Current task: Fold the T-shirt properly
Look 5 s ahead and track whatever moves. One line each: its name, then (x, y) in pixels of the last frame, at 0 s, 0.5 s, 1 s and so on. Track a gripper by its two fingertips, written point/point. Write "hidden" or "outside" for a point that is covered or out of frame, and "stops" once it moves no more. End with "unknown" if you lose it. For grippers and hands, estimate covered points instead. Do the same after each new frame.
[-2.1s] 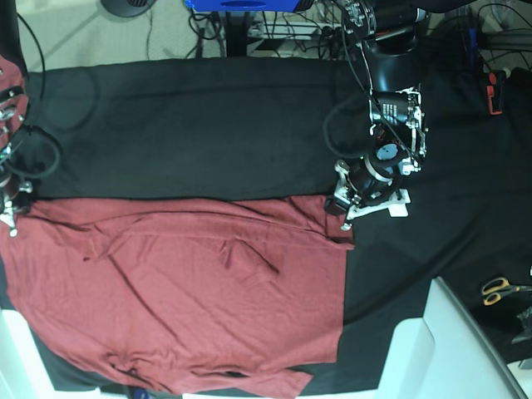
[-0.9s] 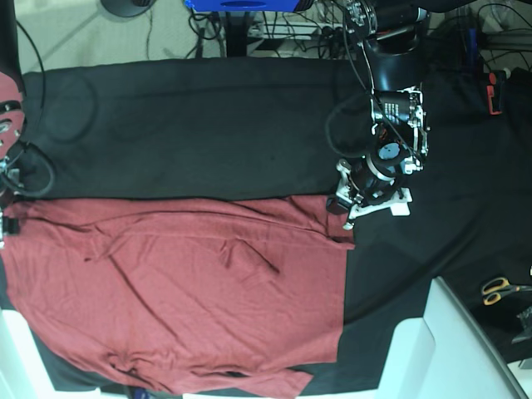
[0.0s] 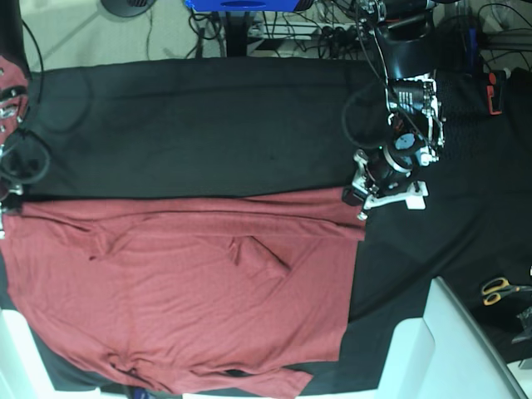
red long-sleeved T-shirt: (183, 285) (188, 274) (196, 251) (201, 230) (205, 209) stops
robot's left gripper: (352, 201)/(351, 203) (366, 185)/(366, 186) (397, 151)/(396, 152) (401, 121)/(401, 122) (404, 103)/(404, 104) (407, 100)/(406, 101) (407, 100)/(406, 101) (413, 89)/(401, 107) (473, 109)/(456, 131) (434, 209)/(403, 215) (416, 210)/(383, 214)
robot's right gripper: (10, 216)/(10, 215) (10, 206)/(9, 204) (16, 182)/(15, 181) (20, 144)/(19, 143) (27, 116)/(26, 115) (32, 106)/(32, 105) (32, 107)/(31, 106) (29, 112)/(26, 97) outside (3, 246)/outside (36, 236)/(17, 226)

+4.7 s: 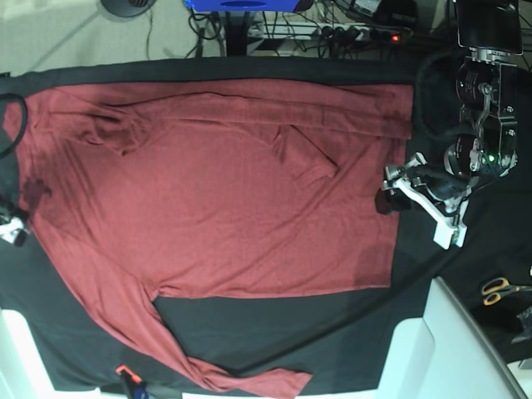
robot's left gripper: (416, 208)/(383, 210) (417, 204)/(385, 207) (417, 200)/(385, 204) (417, 199)/(384, 203) (417, 200)/(385, 204) (417, 200)/(385, 205) (417, 201)/(385, 205) (417, 202)/(385, 206) (420, 200)/(389, 205) stops
robot's right gripper: (18, 246)/outside (41, 234)/(21, 224) (32, 228)/(31, 227) (38, 228)/(37, 228) (27, 222)/(26, 221) (19, 207)/(18, 207) (41, 211)/(25, 205) (74, 230)/(54, 230) (66, 228)/(46, 229) (52, 246)/(32, 245) (57, 242)/(37, 241)

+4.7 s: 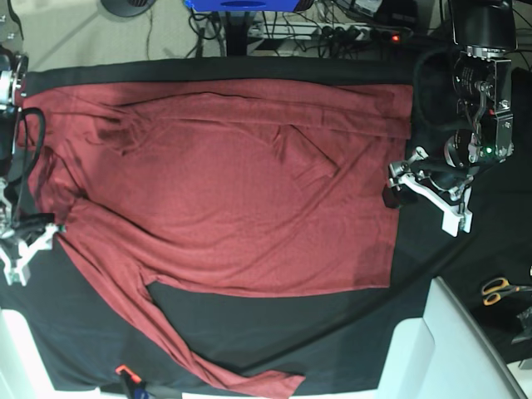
robot's left gripper: (422, 199)/(390, 205) (422, 199)/(390, 205) (422, 199)/(391, 205) (428, 212)/(400, 224) (400, 223)/(389, 231) (393, 220)/(393, 221) (392, 199)/(391, 199) (393, 188)/(392, 188) (445, 209)/(417, 228) (429, 227)/(401, 244) (421, 244)/(393, 258)
robot's right gripper: (52, 249)/(32, 248) (66, 232)/(46, 230) (60, 235)/(59, 235) (44, 255)/(43, 255) stops

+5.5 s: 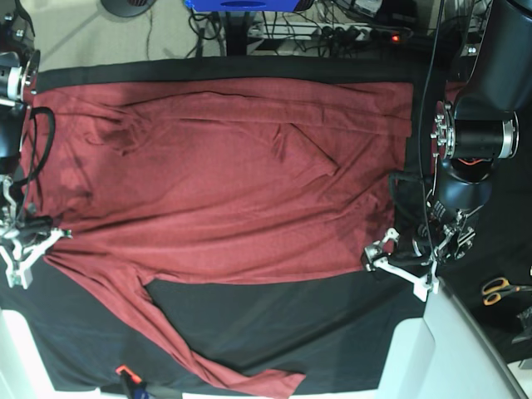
red long-sleeved T-shirt: (203, 196) (203, 196) (203, 196) (203, 197) (202, 197) (199, 192) (196, 187) (193, 182) (190, 177) (188, 173) (188, 173)
robot's left gripper: (397, 252)/(368, 266) (383, 250)/(368, 257) (384, 250)/(384, 251) (388, 284)/(387, 285) (384, 274)/(383, 275) (410, 276)/(409, 276) (390, 239)/(389, 239) (407, 205)/(406, 205) (402, 181)/(401, 181) stops
robot's right gripper: (47, 255)/(46, 255) (48, 255)/(47, 255) (48, 256)/(47, 255) (48, 264)/(47, 264) (46, 274)/(45, 274) (49, 263)/(48, 262) (51, 235)/(50, 235) (45, 232)/(44, 232) (46, 209)/(45, 209) (46, 243)/(31, 243) (88, 234)/(60, 236)

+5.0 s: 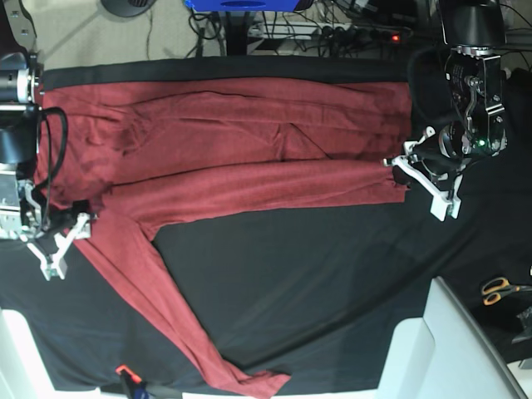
red long-sleeved T-shirt: (188, 173) (188, 173) (189, 174) (190, 170) (191, 166) stops
robot's left gripper: (400, 180)/(399, 180) (400, 180)/(399, 181) (400, 180)/(399, 181) (399, 181)/(398, 181) (401, 179)/(400, 179) (399, 176)/(398, 176) (401, 169)/(400, 169) (401, 165)/(400, 165) (400, 165)/(399, 165) (396, 151)/(395, 151) (395, 142)/(394, 142)
robot's right gripper: (88, 234)/(60, 236) (83, 232)/(70, 232) (75, 243)/(73, 243) (54, 226)/(53, 226) (46, 201)/(44, 201) (59, 179)/(57, 179) (59, 176)/(57, 176) (43, 173)/(41, 173) (45, 161)/(44, 161) (52, 159)/(51, 159) (52, 158)/(51, 158)

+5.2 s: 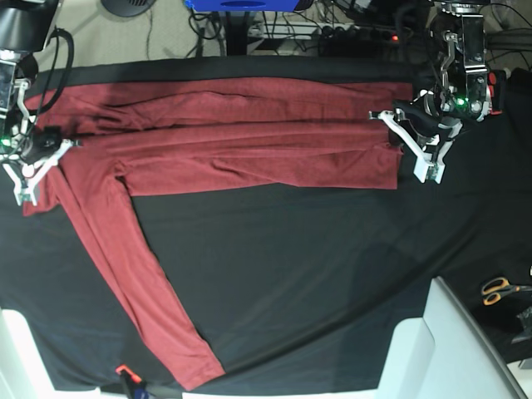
robot's left gripper: (397, 143)/(396, 143) (430, 164)/(391, 161) (448, 159)/(406, 164) (437, 161)/(437, 161) (453, 148)/(453, 148) (447, 138)/(447, 138) (446, 140)/(446, 140) (450, 127)/(450, 127) (449, 124)/(448, 124) (448, 126)/(448, 126) (449, 131)/(449, 131)
robot's right gripper: (57, 160)/(45, 159) (37, 172)/(17, 168) (42, 204)/(41, 204) (31, 210)/(30, 209) (12, 202)/(11, 202) (6, 215)/(5, 215) (83, 259)/(79, 259) (102, 270)/(77, 265) (104, 255)/(82, 249) (93, 253)/(92, 253) (114, 196)/(113, 196)

